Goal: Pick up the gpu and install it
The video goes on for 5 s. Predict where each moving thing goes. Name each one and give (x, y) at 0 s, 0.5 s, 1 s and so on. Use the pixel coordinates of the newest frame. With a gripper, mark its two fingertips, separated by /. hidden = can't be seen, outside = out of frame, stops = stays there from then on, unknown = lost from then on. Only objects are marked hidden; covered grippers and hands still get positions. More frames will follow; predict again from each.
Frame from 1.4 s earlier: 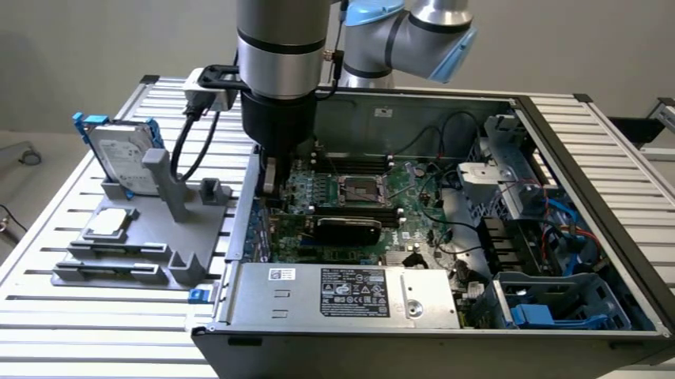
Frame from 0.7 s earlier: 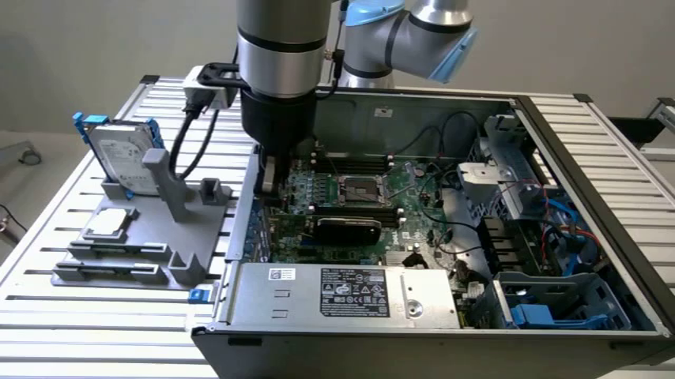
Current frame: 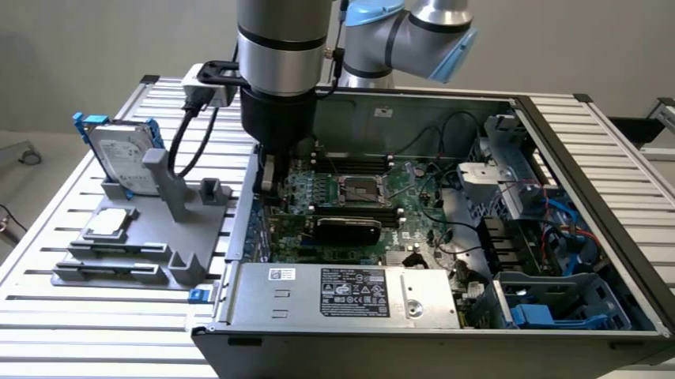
gripper: (273, 202)/(273, 203) (273, 202)/(273, 202) (273, 202)/(273, 203) (273, 203)/(273, 204) (274, 202)/(274, 203) (277, 200)/(277, 201) (287, 201)/(286, 201) (300, 201)/(300, 202) (316, 201)/(316, 202) (329, 202)/(329, 202) (329, 202)/(329, 202)

